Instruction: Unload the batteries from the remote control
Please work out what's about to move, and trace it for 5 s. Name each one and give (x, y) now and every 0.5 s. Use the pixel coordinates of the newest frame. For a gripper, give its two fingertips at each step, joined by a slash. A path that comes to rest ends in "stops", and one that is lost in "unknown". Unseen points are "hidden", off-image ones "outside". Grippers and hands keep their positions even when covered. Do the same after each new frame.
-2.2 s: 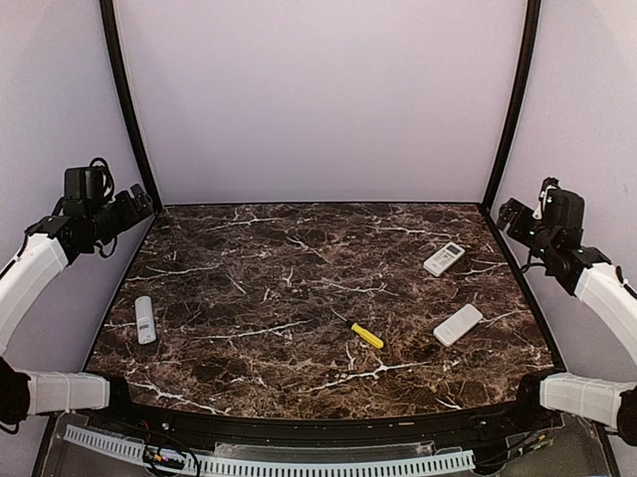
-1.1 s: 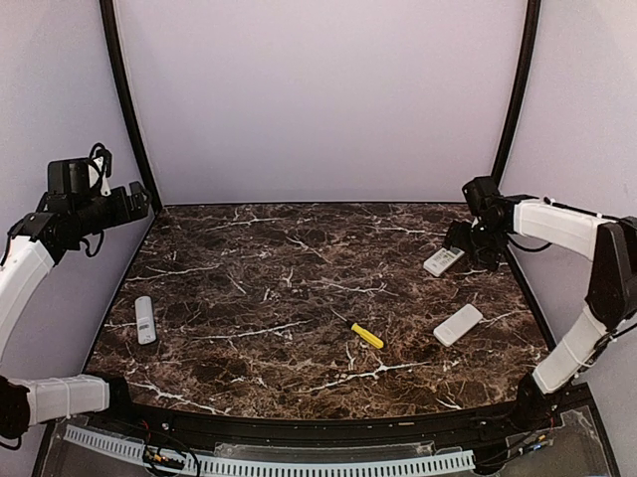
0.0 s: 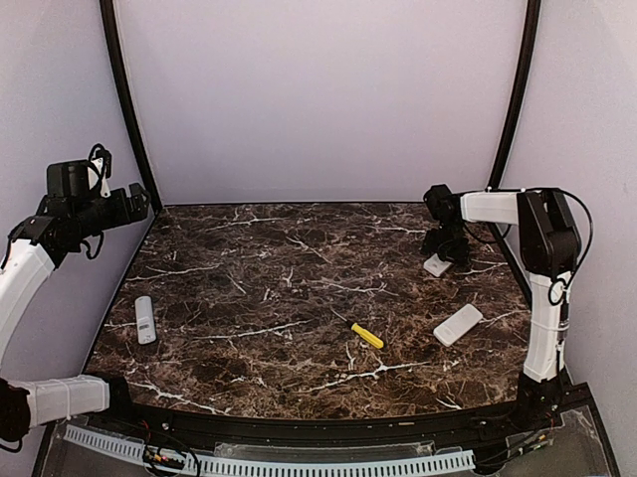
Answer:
white remote control with display: (444, 258) (442, 259) (440, 259) (401, 251) (354, 240) (310, 237) (295, 243) (281, 249) (278, 251) (269, 253) (268, 255)
robot's left gripper: (113, 206)/(149, 196) (114, 206)/(150, 196) (115, 207)/(150, 197) (120, 208)/(155, 199) (204, 205)/(231, 196) (250, 223)/(269, 211) (257, 232)/(270, 221) (261, 232)/(267, 227) (262, 233)/(265, 231) (253, 235)/(257, 232) (250, 236)/(254, 233)
robot's right gripper: (431, 256)/(456, 264) (430, 258)/(454, 266) (431, 257)/(448, 263) (429, 249)/(447, 254) (373, 229)/(391, 226) (298, 250)/(315, 239) (273, 263)/(290, 250) (275, 263)/(292, 249) (273, 267)/(296, 247) (269, 264)/(296, 242) (260, 275)/(289, 256)

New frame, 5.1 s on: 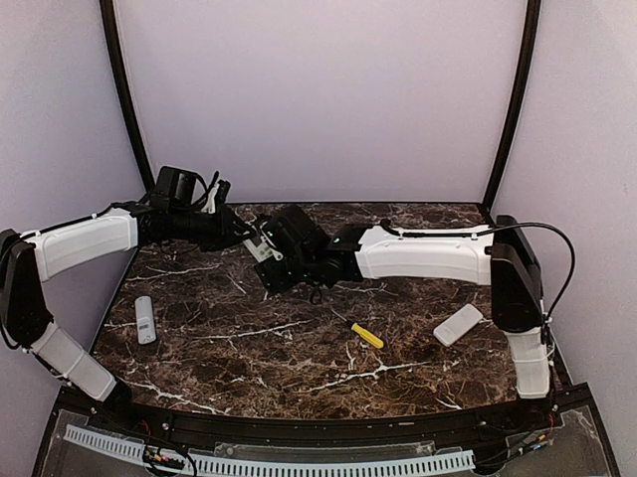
white remote control with display: (268, 255) (267, 254) (266, 253) (266, 254) (267, 255) (266, 256) (286, 248) (302, 243) (291, 250) (285, 258) (285, 264)
small white battery cover: hidden hidden hidden hidden hidden hidden hidden (312, 268) (306, 278) (304, 286) (307, 292)
robot's left gripper: (250, 236)/(254, 233) (247, 232)/(251, 229) (247, 233)/(251, 230) (247, 233)/(251, 231) (249, 236)/(253, 233) (249, 240)/(253, 237) (228, 234)/(247, 220) (218, 198)/(234, 194) (238, 210)/(246, 217) (265, 234)/(265, 238) (269, 242)/(268, 243)
robot's right gripper: (263, 275)/(291, 257) (266, 275)/(292, 261) (271, 278)/(290, 267) (271, 278)/(289, 268) (265, 276)/(294, 259) (269, 272)/(282, 262) (286, 266)/(289, 264) (307, 242)/(310, 241) (296, 253)/(298, 252) (291, 256)/(292, 256) (293, 267)/(293, 266)

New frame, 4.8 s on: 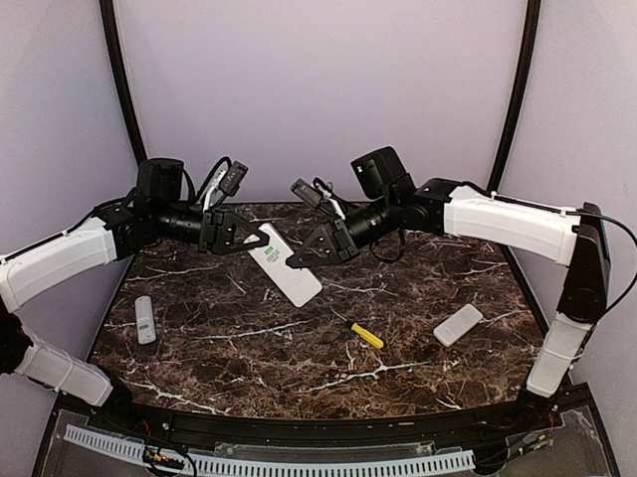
white remote control with display: (284, 264) (287, 264) (273, 228) (266, 211) (265, 208) (264, 207) (265, 207) (268, 210) (264, 207) stops
small white battery cover: (306, 292) (309, 291) (297, 244) (294, 224) (295, 220) (295, 219) (295, 218) (297, 221) (292, 216) stops
robot's left gripper: (268, 239)/(267, 241) (270, 239)/(270, 240) (248, 211)/(249, 210) (236, 195)/(236, 193) (236, 196)/(236, 194) (236, 194)/(236, 193) (235, 193)/(235, 192) (239, 198)/(239, 195) (235, 195)/(235, 193) (235, 197)/(235, 194) (235, 200)/(235, 198)
robot's right gripper: (292, 264)/(292, 263) (294, 262)/(298, 258) (300, 234)/(313, 236) (291, 225)/(299, 228) (288, 219)/(293, 221) (289, 218)/(290, 218) (289, 216)/(290, 217) (293, 220)/(296, 222) (298, 219)/(301, 221) stops

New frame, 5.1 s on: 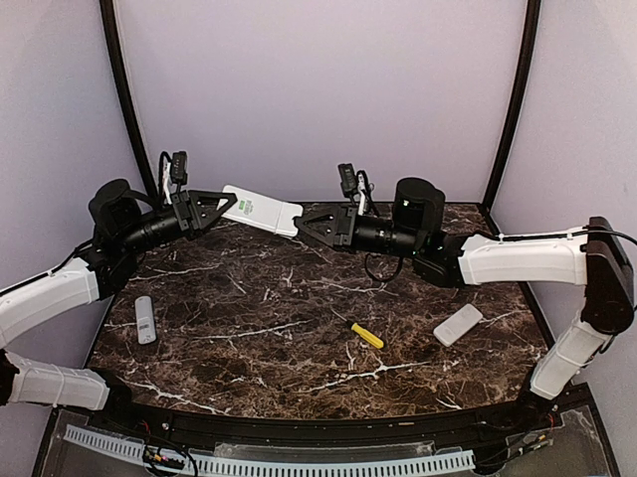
white remote control with display: (261, 211) (260, 209) (259, 209) (261, 212) (260, 211) (258, 213) (240, 222) (221, 232) (221, 238) (222, 239) (228, 245)
small white battery cover: (289, 220) (288, 218) (287, 218) (289, 221) (292, 220) (300, 220) (341, 231) (383, 244) hidden (397, 275) (395, 277)
robot's left gripper: (235, 201)/(235, 198) (233, 199)/(234, 197) (235, 202)/(235, 199) (235, 202)/(235, 200) (234, 201)/(234, 199) (230, 202)/(231, 199) (214, 207)/(214, 204) (200, 217)/(201, 215) (202, 223)/(203, 221) stops
robot's right gripper: (298, 222)/(299, 224) (295, 221)/(297, 222) (292, 219)/(294, 221) (292, 219)/(293, 220) (294, 217)/(295, 217) (300, 216)/(300, 216) (333, 202)/(334, 202) (382, 231)/(383, 231) (394, 264)/(395, 264) (397, 271)/(401, 271) (389, 271)/(409, 271)

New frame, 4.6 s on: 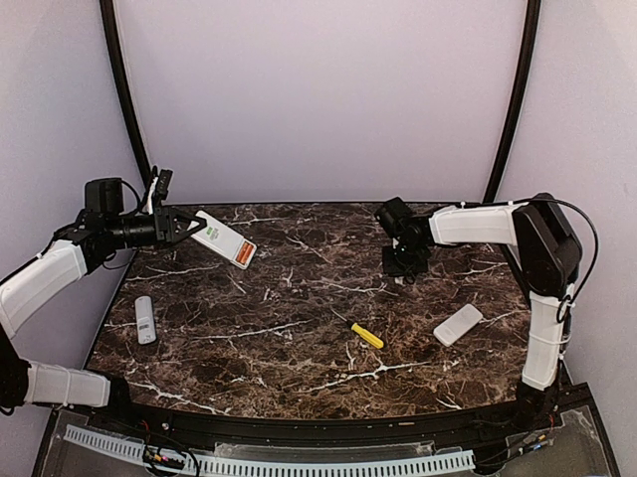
white remote control with display: (222, 240) (229, 246) (236, 253) (255, 273) (273, 289) (277, 293) (278, 293) (279, 294) (292, 292) (310, 294) (309, 303)
robot's left gripper: (203, 225)/(205, 223) (205, 226)/(207, 224) (211, 228)/(213, 227) (242, 261)/(244, 260) (263, 269)/(265, 267) (266, 273)/(268, 271) (266, 273)/(268, 271) (266, 273)/(268, 271) (246, 257)/(259, 253) (189, 221)/(211, 217) (184, 221)/(207, 216)
robot's right gripper: (396, 271)/(403, 271) (388, 271)/(409, 271) (377, 267)/(408, 268) (327, 256)/(359, 246) (283, 287)/(313, 268) (259, 299)/(291, 278) (261, 298)/(288, 279) (262, 299)/(282, 286) (273, 296)/(295, 288) (293, 294)/(316, 293) (295, 300)/(317, 301)

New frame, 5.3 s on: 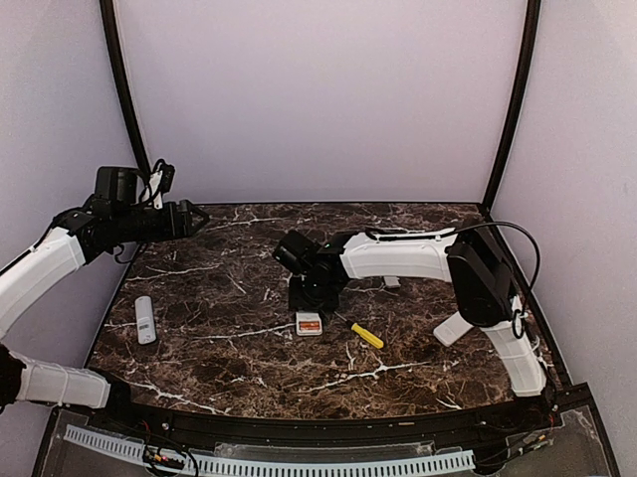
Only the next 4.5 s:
yellow-handled screwdriver: (361, 331) (361, 331) (361, 331) (361, 331) (361, 331) (361, 331) (357, 323) (347, 308) (338, 292) (317, 272)
robot's left gripper: (185, 223)/(208, 218) (186, 225)/(209, 220) (186, 226)/(210, 220) (186, 228)/(211, 223) (187, 230)/(213, 225) (189, 232)/(214, 227) (189, 233)/(215, 228) (190, 234)/(215, 228) (198, 232)/(222, 227) (243, 236)/(256, 231)
robot's right gripper: (297, 305)/(319, 306) (295, 306)/(321, 308) (289, 304)/(322, 305) (292, 278)/(322, 276) (331, 316)/(352, 305) (352, 327)/(369, 318) (355, 334)/(368, 327) (353, 330)/(356, 327) (338, 301)/(342, 299) (307, 267)/(309, 265)

